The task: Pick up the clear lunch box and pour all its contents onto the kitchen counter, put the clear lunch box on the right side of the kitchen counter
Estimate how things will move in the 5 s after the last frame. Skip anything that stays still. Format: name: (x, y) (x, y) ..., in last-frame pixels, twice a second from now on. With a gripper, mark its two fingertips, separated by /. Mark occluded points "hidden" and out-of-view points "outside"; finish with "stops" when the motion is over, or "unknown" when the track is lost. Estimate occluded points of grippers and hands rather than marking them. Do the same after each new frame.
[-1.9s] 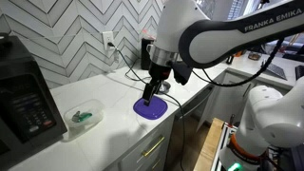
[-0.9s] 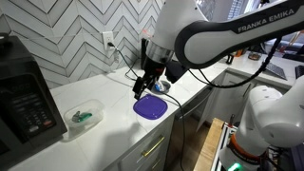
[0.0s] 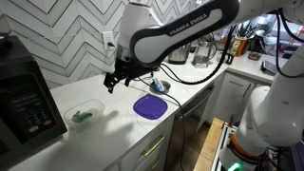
clear plastic lunch box: (84, 118) (84, 118) (84, 118) (84, 118) (85, 115) (85, 106) (112, 85) (127, 73) (140, 63) (151, 54) (150, 50)
green packet: (82, 117) (82, 117) (82, 117) (82, 117) (84, 115) (84, 105) (111, 84) (125, 72) (138, 62) (149, 54) (147, 50)
small translucent plastic scoop: (77, 117) (77, 117) (77, 117) (77, 117) (78, 114) (78, 105) (106, 83) (121, 71) (134, 60) (146, 52) (144, 50)
gripper: (126, 86)/(111, 92) (125, 86)/(111, 92) (120, 90)/(105, 97) (111, 96)/(98, 103) (105, 103)/(101, 106) (101, 100)/(100, 100) (127, 80)/(126, 80) (142, 72)/(141, 72) (151, 62)/(150, 62) (164, 53)/(163, 53) (160, 44)/(159, 44)

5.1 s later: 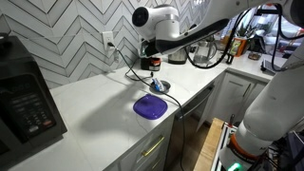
clear plastic lunch box: (150, 49) hidden hidden hidden hidden (180, 60) (190, 63) (195, 61) (192, 58) (188, 58) (183, 58)
green packet: (145, 49) hidden hidden (142, 82) stops
small translucent plastic scoop: (143, 49) hidden hidden (109, 82) (106, 83) stops
gripper: (158, 43)/(157, 43) (153, 46)/(153, 47) (145, 45)/(145, 46) (147, 43)/(147, 44) (166, 41)/(166, 42) (191, 54)/(191, 55) (198, 57)/(197, 58) (205, 56)/(204, 56) (200, 58)/(199, 58) (198, 63)/(197, 63) (192, 60)/(191, 59)

